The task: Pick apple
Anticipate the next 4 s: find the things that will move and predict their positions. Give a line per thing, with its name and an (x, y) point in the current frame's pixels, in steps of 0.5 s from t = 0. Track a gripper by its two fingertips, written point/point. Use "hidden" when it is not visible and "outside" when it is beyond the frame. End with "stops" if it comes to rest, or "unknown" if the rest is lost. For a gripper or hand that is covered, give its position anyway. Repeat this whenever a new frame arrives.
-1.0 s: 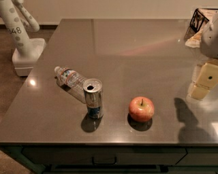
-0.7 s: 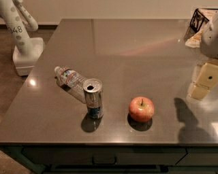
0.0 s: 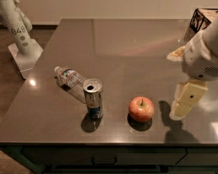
red apple: (141, 109) (141, 109) (141, 109) (141, 109) (141, 109) (141, 108) (144, 102) (150, 92) (158, 73)
robot gripper: (175, 118)/(168, 57) (162, 128)/(154, 68) (151, 135)/(143, 77) (146, 137)/(138, 80) (143, 131)/(136, 88) (141, 123)/(136, 94) (144, 118)/(139, 89) (149, 108)/(144, 78) (157, 88)/(152, 58)

